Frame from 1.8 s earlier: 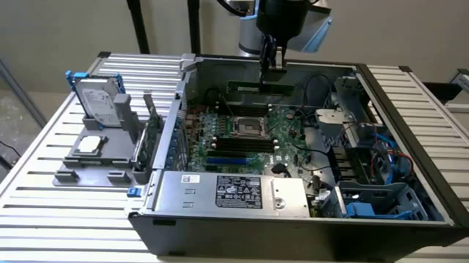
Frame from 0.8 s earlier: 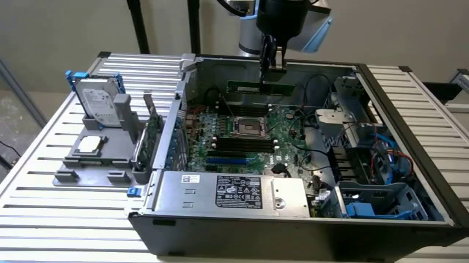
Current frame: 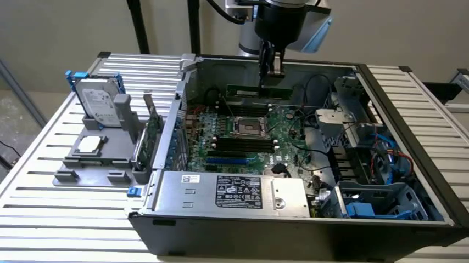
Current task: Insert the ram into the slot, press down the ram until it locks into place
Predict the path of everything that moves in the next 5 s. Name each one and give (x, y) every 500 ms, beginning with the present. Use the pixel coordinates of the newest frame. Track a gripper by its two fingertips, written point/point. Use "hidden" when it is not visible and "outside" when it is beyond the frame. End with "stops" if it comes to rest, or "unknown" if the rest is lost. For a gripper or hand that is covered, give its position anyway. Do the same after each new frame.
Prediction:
green RAM stick: (259, 92) (257, 96) (255, 99) (253, 103) (250, 107) (248, 112) (248, 116) (248, 121) (248, 125) (248, 129) (247, 133)
black robot gripper: (260, 92)/(261, 88) (258, 96)/(259, 92) (256, 99)/(257, 96) (254, 103)/(255, 99) (252, 107)/(252, 103) (250, 111)/(250, 107) (249, 115)/(250, 112) (249, 120)/(250, 116) (249, 124)/(250, 121) (249, 128)/(250, 124) (249, 132)/(249, 128)

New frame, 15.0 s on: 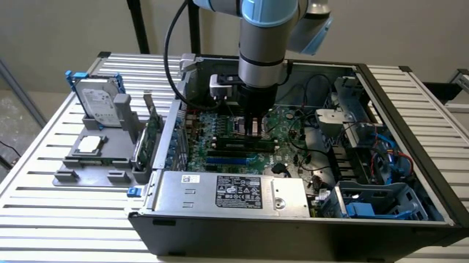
black robot gripper: (247, 143)/(248, 140) (247, 140)/(248, 133) (247, 138)/(248, 130) (247, 136)/(247, 130) (246, 135)/(247, 131) (246, 135)/(247, 131) (246, 136)/(247, 132) (246, 136)/(246, 133) stops

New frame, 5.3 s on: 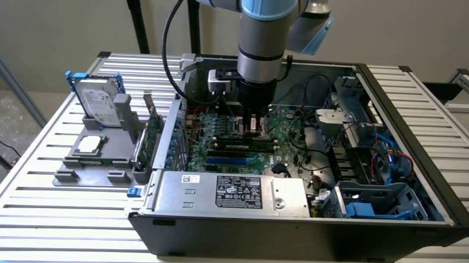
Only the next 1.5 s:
black robot gripper: (245, 140)/(246, 137) (246, 132)/(247, 129) (246, 128)/(247, 125) (246, 127)/(247, 124)

